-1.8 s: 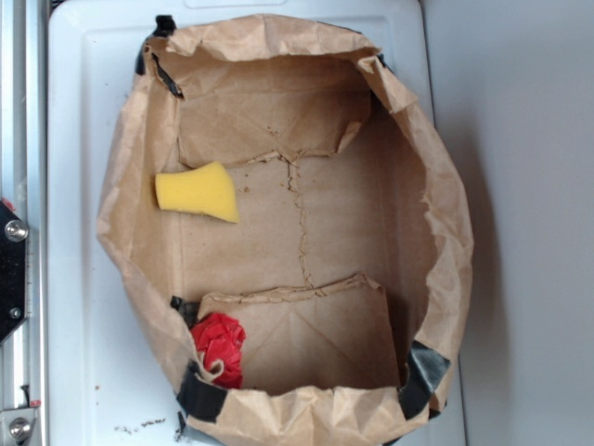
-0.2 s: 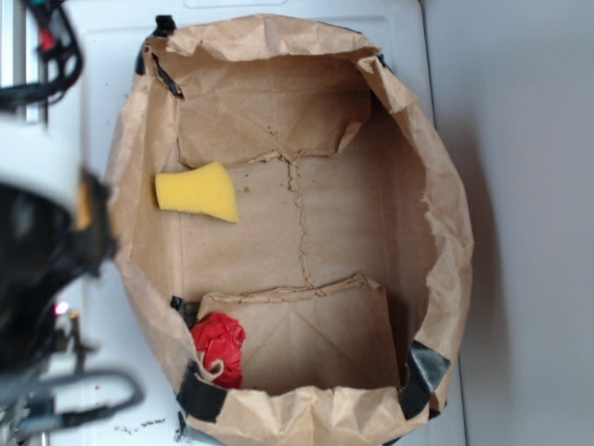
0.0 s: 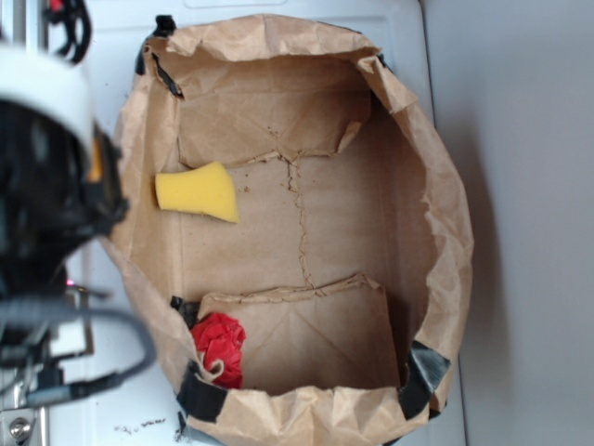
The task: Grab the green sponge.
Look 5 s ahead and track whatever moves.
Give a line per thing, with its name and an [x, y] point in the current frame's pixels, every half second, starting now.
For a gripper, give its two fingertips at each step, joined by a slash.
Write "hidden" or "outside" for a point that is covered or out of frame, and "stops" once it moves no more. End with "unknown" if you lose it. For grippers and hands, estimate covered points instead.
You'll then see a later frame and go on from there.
black robot gripper: [60, 195]/[54, 307] [26, 191]/[21, 303] [20, 189]/[16, 302] [20, 189]/[17, 302] [105, 203]/[103, 311] [205, 211]/[205, 312] [258, 179]/[254, 274] [253, 162]/[248, 252] [233, 152]/[229, 238] [226, 149]/[221, 232] [222, 150]/[218, 232]

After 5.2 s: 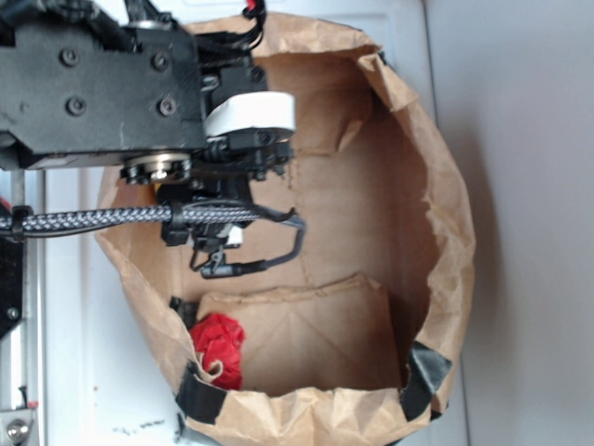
black robot gripper: [221, 151]/[217, 232] [215, 154]/[211, 234] [239, 149]/[236, 227] [229, 147]/[226, 225] [205, 149]/[201, 228] [196, 154]/[192, 232] [202, 158]/[197, 234] [206, 162]/[198, 237] [205, 164]/[194, 241] stops

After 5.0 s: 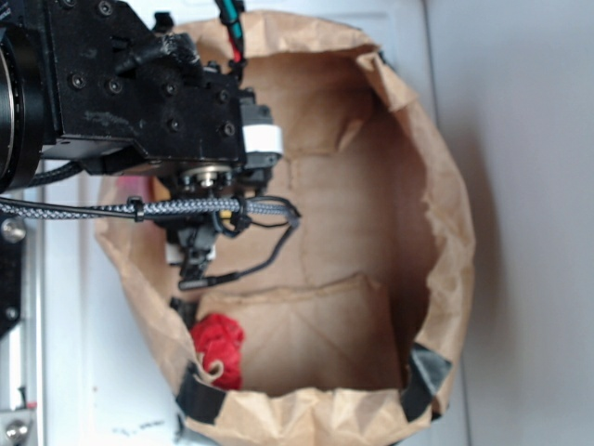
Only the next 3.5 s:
black robot gripper: [206, 165]/[192, 241] [201, 171]/[192, 235] [200, 175]/[194, 224] [200, 179]/[196, 214] [207, 180]/[203, 212] [212, 180]/[206, 213] [198, 181]/[190, 218] [199, 180]/[189, 229]

